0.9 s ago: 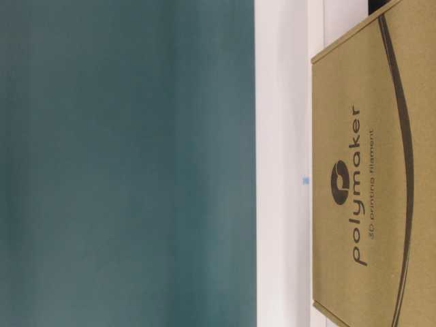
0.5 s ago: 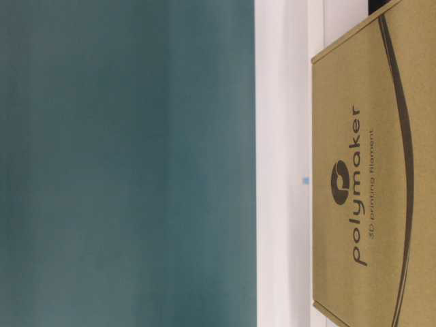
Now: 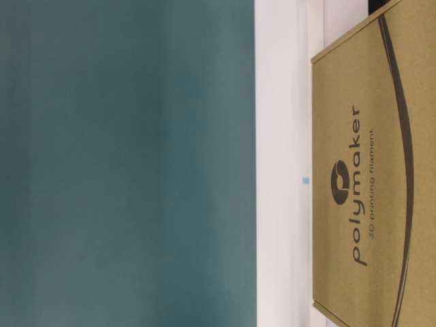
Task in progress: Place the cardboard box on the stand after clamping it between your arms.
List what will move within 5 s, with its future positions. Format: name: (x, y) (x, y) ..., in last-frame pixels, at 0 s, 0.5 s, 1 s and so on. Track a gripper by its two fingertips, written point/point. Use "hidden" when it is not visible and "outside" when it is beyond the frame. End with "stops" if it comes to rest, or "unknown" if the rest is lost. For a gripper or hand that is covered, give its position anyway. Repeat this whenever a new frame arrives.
brown cardboard box: (405, 178) (405, 178) (405, 178) (405, 179) (406, 185) (396, 190) (353, 184) (311, 178) (268, 172) (266, 171) (263, 171)
left gripper: outside outside outside outside outside outside outside outside (255, 301)/(270, 326) (251, 289)/(265, 307) (247, 277)/(260, 287)
right gripper: outside outside outside (392, 29)/(416, 14) (399, 42)/(422, 26) (391, 46)/(417, 31) (344, 48)/(370, 30) (297, 49)/(323, 30) (251, 51)/(277, 29) (253, 58)/(278, 37) (256, 65)/(280, 45)

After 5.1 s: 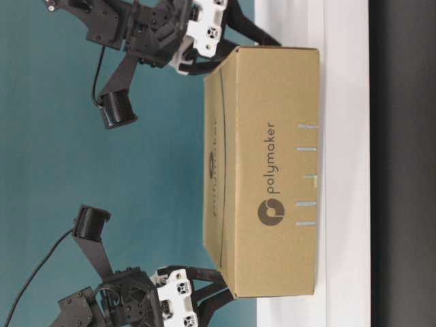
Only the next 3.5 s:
left gripper: (247, 275)/(259, 283) (245, 275)/(256, 283) (236, 285)/(245, 292) (223, 300)/(228, 307) outside outside outside outside
right gripper: (256, 67)/(281, 46) (254, 69)/(277, 51) (245, 60)/(268, 46) (234, 42)/(255, 34) outside outside outside outside

